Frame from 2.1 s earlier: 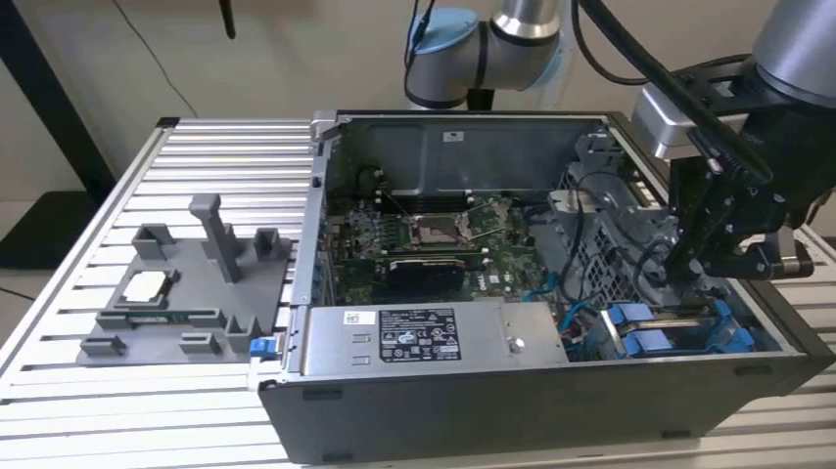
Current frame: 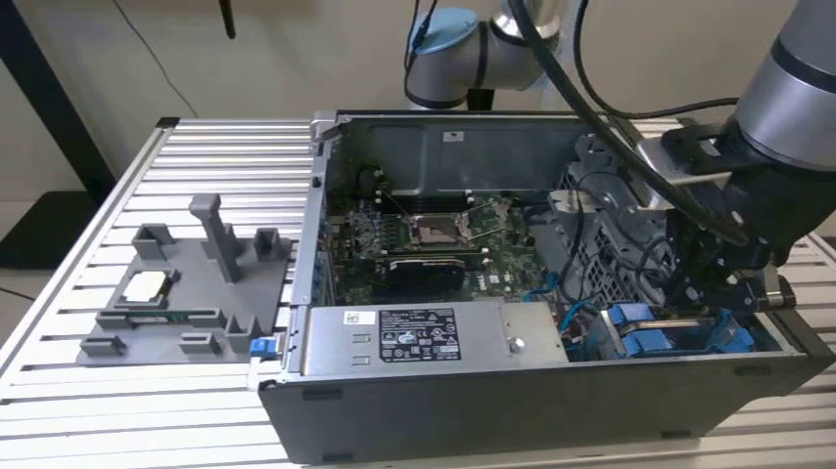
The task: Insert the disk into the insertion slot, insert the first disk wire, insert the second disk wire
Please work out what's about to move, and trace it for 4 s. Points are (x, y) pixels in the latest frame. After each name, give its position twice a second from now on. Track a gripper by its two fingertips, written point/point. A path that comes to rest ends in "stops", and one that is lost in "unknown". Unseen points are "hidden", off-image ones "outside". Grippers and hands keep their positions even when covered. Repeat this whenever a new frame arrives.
gripper: (678, 293)/(681, 299) (678, 296)/(682, 302) (680, 297)/(683, 303) (678, 300)/(682, 306) (676, 296)/(683, 309) (686, 282)/(694, 295) (694, 281)/(702, 294) (702, 282)/(710, 295) (694, 281)/(702, 294)

